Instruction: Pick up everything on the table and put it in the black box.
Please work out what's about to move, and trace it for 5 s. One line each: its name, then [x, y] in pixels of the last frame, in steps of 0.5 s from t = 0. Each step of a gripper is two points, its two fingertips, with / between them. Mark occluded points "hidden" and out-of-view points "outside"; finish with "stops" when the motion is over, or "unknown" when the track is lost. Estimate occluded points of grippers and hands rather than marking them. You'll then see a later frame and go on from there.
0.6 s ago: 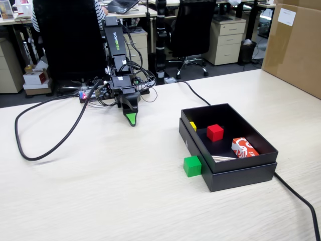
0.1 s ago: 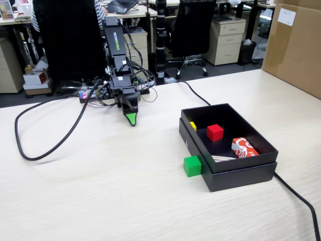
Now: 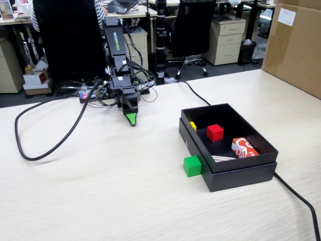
green cube: [192, 166] [192, 166] [192, 166] [192, 166] [192, 166] [192, 166] [192, 166] [191, 165] [190, 162] [194, 105] [213, 114]
black robot gripper: [133, 126]/[135, 112] [135, 123]/[137, 111] [137, 120]/[139, 110] [139, 118]/[141, 109] [140, 115]/[143, 108] [162, 125]/[170, 121] [183, 151]/[193, 152] [188, 161]/[197, 166] [187, 163]/[193, 168] [189, 110]/[195, 111] [208, 120]/[217, 122]

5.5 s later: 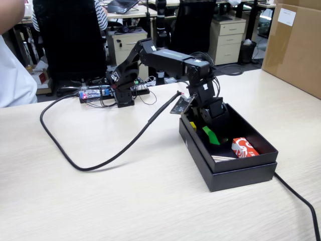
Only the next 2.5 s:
green cube: [217, 138] [217, 142] [217, 146] stops
black robot gripper: [217, 144]/[224, 141] [208, 124]/[223, 115] [189, 108]/[206, 96] [137, 113]/[143, 102] [132, 122]/[135, 112] [133, 125]/[135, 112]

